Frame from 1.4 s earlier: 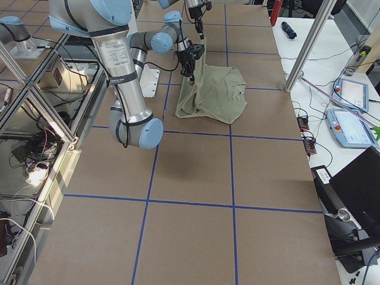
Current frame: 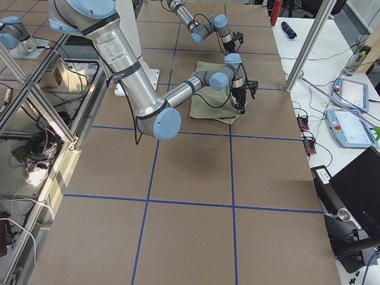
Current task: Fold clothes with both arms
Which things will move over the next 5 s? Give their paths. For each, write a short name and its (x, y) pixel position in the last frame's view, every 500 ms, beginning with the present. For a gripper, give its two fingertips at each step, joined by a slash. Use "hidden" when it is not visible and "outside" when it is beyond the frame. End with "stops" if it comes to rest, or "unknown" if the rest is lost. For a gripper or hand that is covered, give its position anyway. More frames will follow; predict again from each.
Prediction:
olive green shirt: (217, 93) (217, 93) (217, 93) (217, 93) (217, 93) (217, 93) (222, 86) (228, 78) (231, 75) (235, 73) (236, 72)
robot's left gripper: (236, 64)/(236, 64) (236, 62)/(236, 64) (223, 56)/(220, 61) (205, 59)/(203, 63) (199, 64)/(198, 66) (198, 66)/(198, 66) (205, 60)/(205, 60) (233, 50)/(233, 50) (256, 51)/(256, 51) (255, 48)/(254, 52) (249, 45)/(246, 51)
robot's right gripper: (243, 113)/(243, 113) (243, 113)/(242, 115) (241, 104)/(238, 113) (240, 102)/(237, 112) (240, 102)/(237, 112) (240, 102)/(236, 112) (239, 102)/(236, 112) (239, 101)/(235, 111) (236, 97)/(233, 107) (234, 85)/(229, 96) (234, 82)/(230, 91)

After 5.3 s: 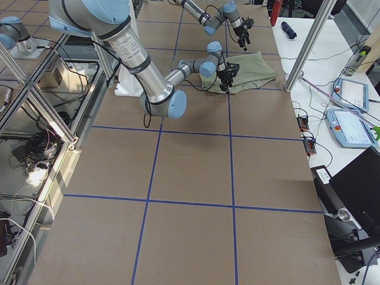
olive green shirt: (236, 72) (236, 72) (236, 72) (236, 72) (233, 73) (225, 80) (220, 84) stops
robot's right gripper: (231, 86)/(228, 93) (227, 90)/(225, 95) (226, 91)/(225, 94) (226, 90)/(226, 90) (216, 87)/(216, 87) (196, 92)/(196, 92) (195, 91)/(194, 96) (194, 82)/(194, 91) (189, 84)/(191, 91) (186, 86)/(188, 92) (183, 89)/(185, 94)

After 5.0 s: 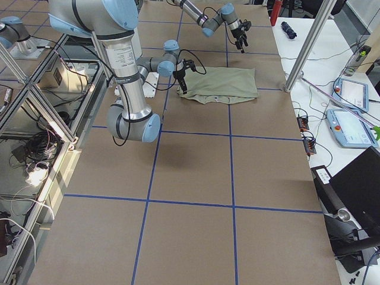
robot's left gripper: (247, 47)/(243, 54) (246, 47)/(243, 54) (246, 48)/(243, 54) (245, 48)/(242, 54) (245, 48)/(241, 55) (244, 49)/(241, 55) (234, 51)/(231, 55) (202, 54)/(200, 55) (184, 63)/(185, 63) (182, 70)/(184, 70) (181, 69)/(183, 70)
robot's right gripper: (183, 89)/(185, 94) (182, 91)/(184, 95) (184, 94)/(184, 94) (184, 97)/(184, 97) (177, 103)/(177, 103) (174, 99)/(173, 103) (180, 89)/(179, 101) (186, 90)/(181, 104) (190, 91)/(185, 104) stops

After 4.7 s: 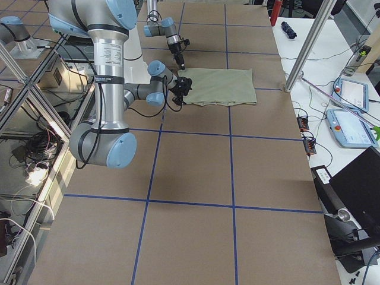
robot's right gripper: (191, 90)/(185, 104) (191, 91)/(186, 104) (191, 91)/(186, 104) (191, 92)/(186, 105) (194, 87)/(187, 97) (191, 87)/(183, 96) (185, 90)/(177, 99) (184, 92)/(176, 101) (184, 92)/(177, 100) (182, 94)/(181, 96) (182, 87)/(181, 88)

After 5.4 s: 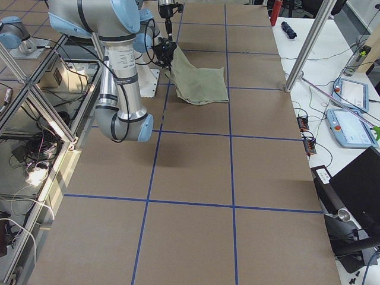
olive green shirt: (197, 81) (199, 83) (201, 84) (203, 85) stops
robot's left gripper: (172, 44)/(172, 44) (177, 50)/(177, 50) (198, 57)/(198, 57) (210, 60)/(210, 60) (214, 64)/(214, 64) (216, 61)/(215, 64) (218, 55)/(216, 60) (218, 55)/(216, 60) (217, 55)/(216, 60) (217, 55)/(216, 60) (213, 60)/(211, 65)
robot's right gripper: (172, 71)/(171, 71) (178, 72)/(178, 73) (197, 80)/(196, 81) (207, 83)/(207, 84) (216, 87)/(215, 88) (220, 82)/(216, 89) (208, 76)/(205, 85) (202, 83)/(200, 92) (216, 89)/(213, 97) (237, 97)/(235, 104) (239, 89)/(238, 98)

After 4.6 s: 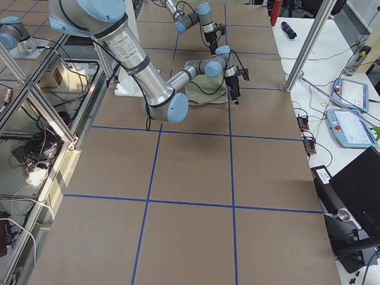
robot's left gripper: (217, 55)/(216, 60) (211, 62)/(209, 67) (209, 65)/(207, 72) (223, 63)/(222, 71) (235, 55)/(235, 63) (231, 46)/(228, 53) (230, 17)/(225, 23) outside/(219, 1) outside outside outside
robot's right gripper: (239, 97)/(238, 104) (239, 88)/(238, 98) (239, 87)/(238, 96) (240, 87)/(239, 97) (240, 89)/(239, 98) (242, 96)/(243, 106) (247, 128)/(252, 142) (217, 180)/(219, 200) (199, 187)/(198, 208) (191, 178)/(189, 199) (190, 179)/(188, 200)

